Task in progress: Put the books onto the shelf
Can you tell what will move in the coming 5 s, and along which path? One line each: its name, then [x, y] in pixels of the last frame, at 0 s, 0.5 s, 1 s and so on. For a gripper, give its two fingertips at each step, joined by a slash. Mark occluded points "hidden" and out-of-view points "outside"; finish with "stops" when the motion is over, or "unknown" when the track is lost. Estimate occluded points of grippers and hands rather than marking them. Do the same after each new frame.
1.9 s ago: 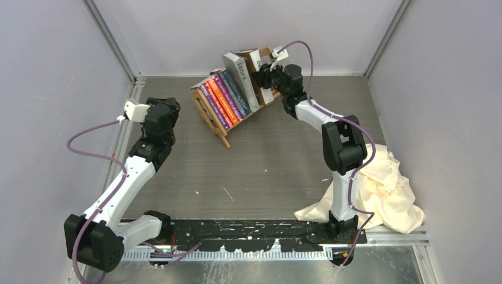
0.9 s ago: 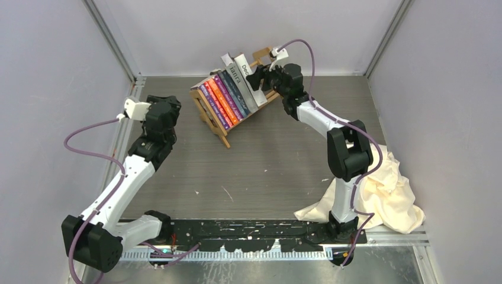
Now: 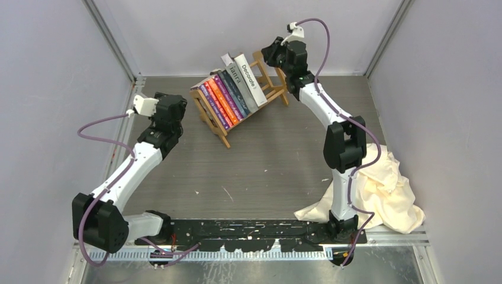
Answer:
robot's right gripper: [262, 51]/[264, 52] [256, 66]/[258, 66] [249, 65]/[250, 66] [249, 75]/[251, 75] [251, 78]/[252, 78] [251, 79]/[259, 81] [264, 69]/[273, 71] [266, 77]/[274, 79] [258, 90]/[266, 91] [260, 95]/[268, 96] [262, 98]/[270, 99]

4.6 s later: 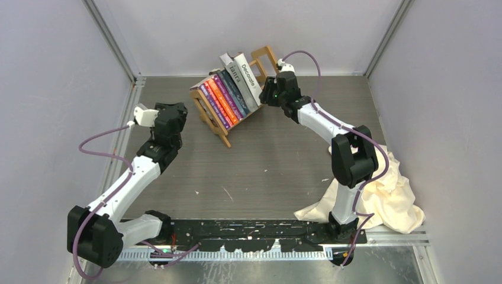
robot's left gripper: [177, 112]/[180, 103] [176, 112]/[179, 103] [176, 113]/[179, 104] [177, 113]/[180, 104] [177, 113]/[180, 104] [176, 114]/[180, 105] [176, 116]/[179, 107] [176, 117]/[179, 108] [176, 117]/[179, 108] [175, 122]/[178, 113] [174, 126]/[177, 117]
robot's right gripper: [260, 97]/[269, 98] [263, 98]/[271, 99] [268, 100]/[277, 101] [268, 95]/[279, 96] [259, 76]/[273, 76] [252, 85]/[267, 82] [250, 86]/[265, 82] [253, 89]/[262, 85] [254, 88]/[263, 85] [251, 92]/[260, 88] [253, 99]/[266, 93]

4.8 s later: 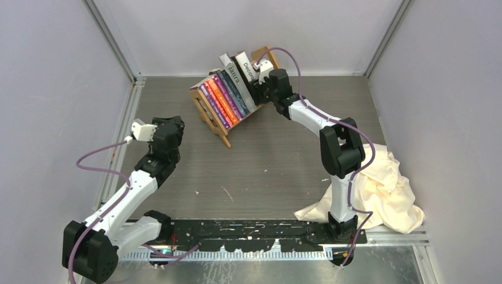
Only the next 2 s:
robot's left gripper: [174, 126]/[177, 117] [174, 126]/[177, 117] [174, 123]/[177, 114] [175, 122]/[178, 113] [173, 116]/[181, 107]
robot's right gripper: [251, 96]/[262, 90] [253, 96]/[266, 90] [253, 86]/[268, 79] [263, 79]/[281, 76] [313, 91]/[337, 97]

